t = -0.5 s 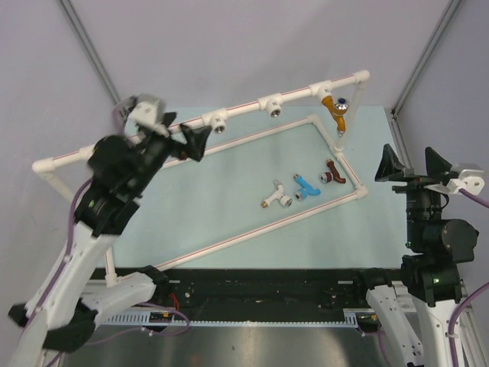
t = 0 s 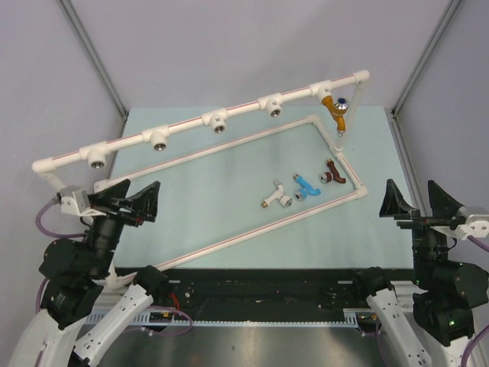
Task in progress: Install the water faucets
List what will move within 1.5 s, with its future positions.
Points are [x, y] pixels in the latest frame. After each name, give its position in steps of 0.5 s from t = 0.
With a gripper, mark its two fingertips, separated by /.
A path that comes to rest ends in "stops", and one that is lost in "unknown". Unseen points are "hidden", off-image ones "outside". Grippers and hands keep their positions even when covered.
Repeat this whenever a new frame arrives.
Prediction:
robot's left gripper: [129, 178]/[156, 179] [113, 204]/[135, 200] [121, 217]/[143, 209] [121, 219]/[144, 209]
robot's right gripper: [390, 177]/[429, 178] [386, 187]/[424, 187] [378, 195]/[414, 196] [371, 200]/[405, 204]

